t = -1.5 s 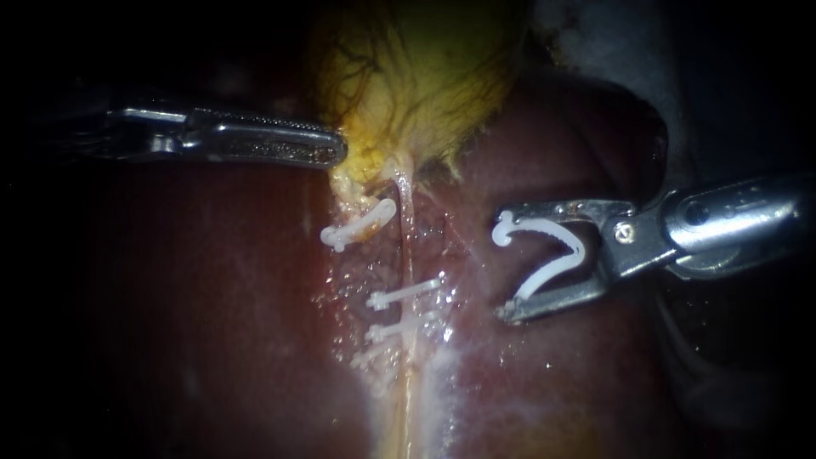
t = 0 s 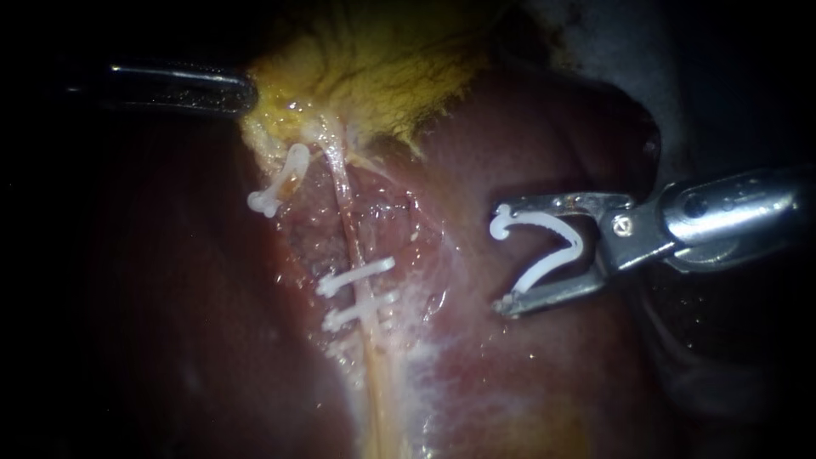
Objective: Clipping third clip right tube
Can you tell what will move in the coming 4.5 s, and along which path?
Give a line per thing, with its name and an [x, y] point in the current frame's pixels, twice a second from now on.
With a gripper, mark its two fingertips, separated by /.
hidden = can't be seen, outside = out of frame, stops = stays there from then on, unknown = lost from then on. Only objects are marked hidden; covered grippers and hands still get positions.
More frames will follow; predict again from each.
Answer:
white surgical clip: [538, 247] [488, 242] [450, 204] [425, 221] [396, 229] [369, 236] [349, 217] [340, 204] [334, 204] [328, 208]
right gripper: [497, 207]/[495, 309] [445, 207]/[442, 302] [411, 177]/[407, 251] [388, 202]/[383, 266] [357, 213]/[357, 269] [324, 223]/[330, 273] [301, 208]/[311, 254] [291, 196]/[303, 236] [284, 203]/[293, 233] [278, 215]/[283, 236]

